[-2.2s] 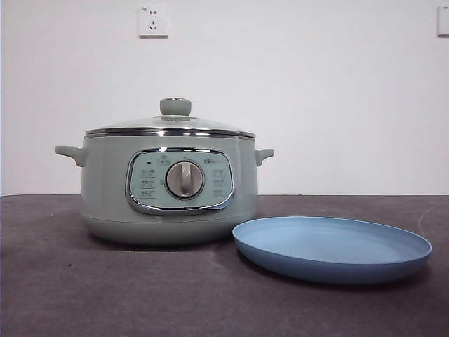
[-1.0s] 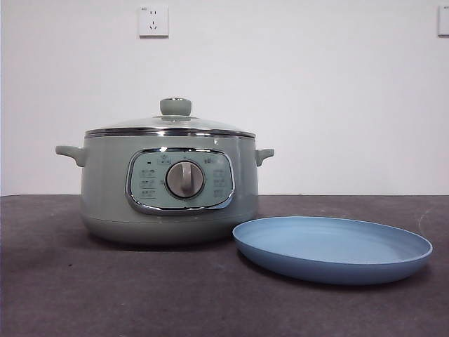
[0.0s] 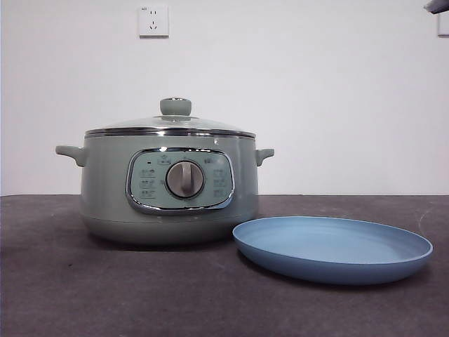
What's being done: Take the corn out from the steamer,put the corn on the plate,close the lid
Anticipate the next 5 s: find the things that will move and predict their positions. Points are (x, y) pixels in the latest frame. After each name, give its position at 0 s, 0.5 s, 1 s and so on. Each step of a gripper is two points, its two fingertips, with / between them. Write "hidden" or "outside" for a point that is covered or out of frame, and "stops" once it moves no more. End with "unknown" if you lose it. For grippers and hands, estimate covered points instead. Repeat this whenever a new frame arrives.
glass lid with knob: (170, 123) (170, 123) (170, 123) (170, 123) (170, 123) (170, 123) (170, 123) (164, 95) hidden hidden hidden
left gripper: outside outside (120, 51)/(161, 28) (149, 91)/(192, 79) (155, 116)/(199, 110) (161, 116)/(198, 114) (164, 114)/(196, 114) (157, 81)/(190, 80) outside outside outside
right gripper: (414, 0)/(424, 8) (414, 0)/(424, 8) (414, 0)/(424, 8) (414, 0)/(424, 8) (414, 0)/(424, 8) (416, 0)/(428, 11) (418, 0)/(430, 12) (418, 0)/(430, 12) (365, 0)/(388, 22) (293, 5)/(330, 41) (196, 46)/(250, 83)

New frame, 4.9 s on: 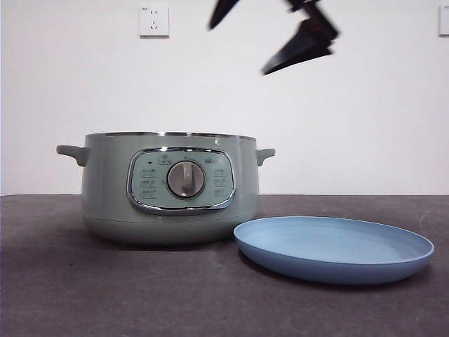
glass lid with knob: hidden hidden hidden hidden hidden hidden hidden hidden hidden (97, 3) (137, 41)
yellow corn cob: hidden hidden hidden hidden (173, 134) (276, 4) (329, 165) (350, 237) stops
right gripper: (210, 29)/(262, 73) (142, 110)/(201, 124) (143, 158)/(199, 166) (145, 181)/(194, 186) (158, 136)/(182, 134) (259, 5)/(283, 3) (301, 167)/(331, 159) (323, 236)/(352, 231) (319, 245)/(366, 242) (323, 157)/(395, 177) (377, 43)/(439, 70)

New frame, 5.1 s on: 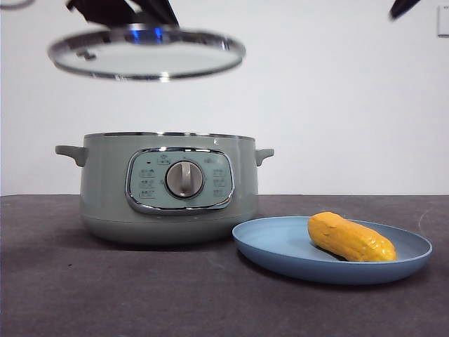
glass lid with knob: (147, 51) (162, 96) (167, 111) (168, 114) (170, 118) (171, 123) stops
left gripper: (140, 30)/(177, 29) (156, 80)/(190, 79) (160, 98)/(194, 98) (162, 103)/(195, 103) (163, 109)/(196, 109) (165, 115)/(198, 115) (163, 108)/(200, 105) (151, 75)/(194, 68) (119, 4)/(160, 0) outside outside

